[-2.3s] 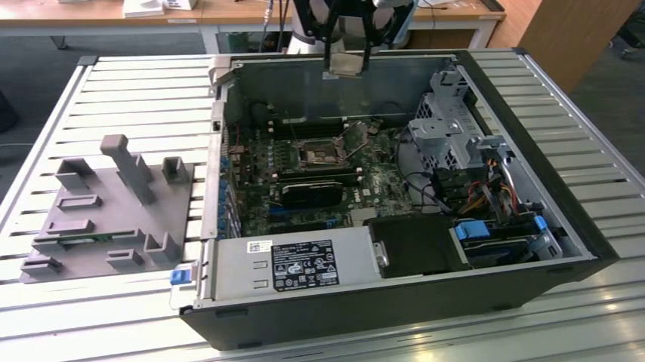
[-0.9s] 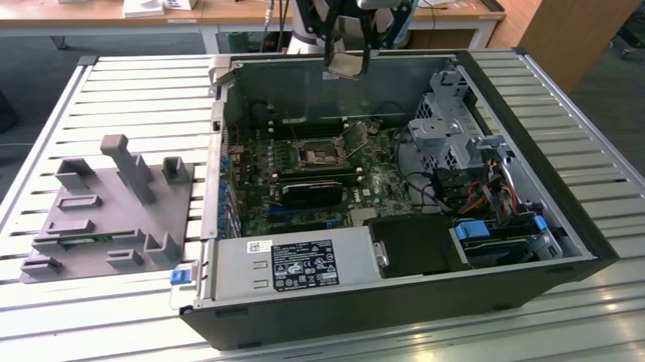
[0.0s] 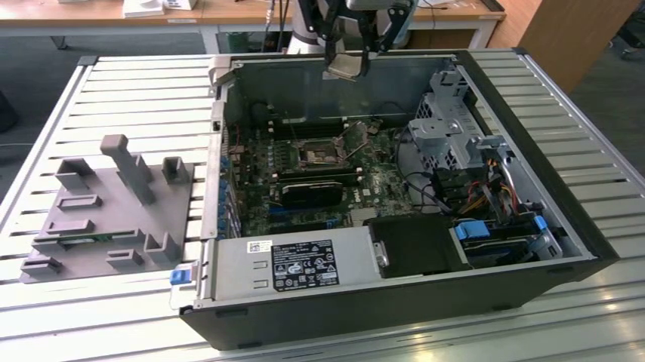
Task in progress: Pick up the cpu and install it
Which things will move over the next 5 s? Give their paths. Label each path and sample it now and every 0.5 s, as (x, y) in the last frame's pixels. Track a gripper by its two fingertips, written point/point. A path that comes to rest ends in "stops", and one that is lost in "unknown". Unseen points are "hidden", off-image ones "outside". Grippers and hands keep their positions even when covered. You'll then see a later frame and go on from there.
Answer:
gripper: (361, 81)/(332, 73) (361, 83)/(333, 73) (361, 84)/(333, 73) (360, 86)/(334, 73) (359, 87)/(335, 73) (359, 88)/(336, 73) (358, 89)/(337, 74) stops

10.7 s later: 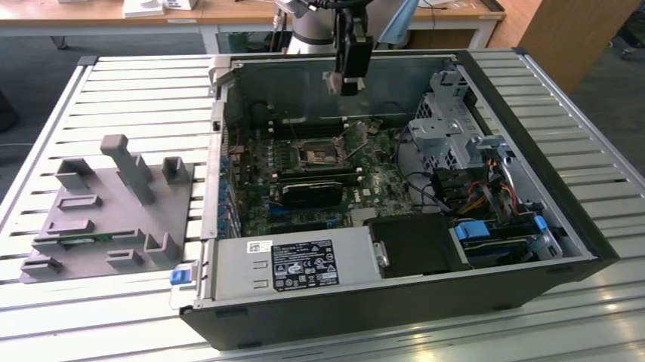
silver square CPU: (347, 82) (346, 85) (345, 87) (343, 90) (342, 94) (341, 99) (340, 102) (340, 105) stops
gripper: (347, 104)/(342, 85) (347, 106)/(342, 87) (346, 108)/(339, 89) (343, 111)/(337, 92) (343, 116)/(336, 97) (342, 119)/(336, 100) (342, 123)/(336, 104) stops

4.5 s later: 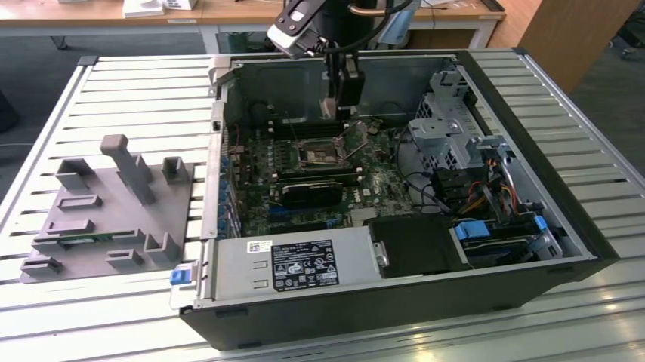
silver square CPU: (340, 108) (340, 109) (340, 110) (340, 112) (339, 114) (338, 116) (337, 118) stops
gripper: (341, 127)/(335, 108) (341, 128)/(335, 109) (341, 129)/(335, 110) (341, 131)/(335, 112) (341, 132)/(335, 113) (340, 135)/(334, 116) (340, 138)/(334, 119) stops

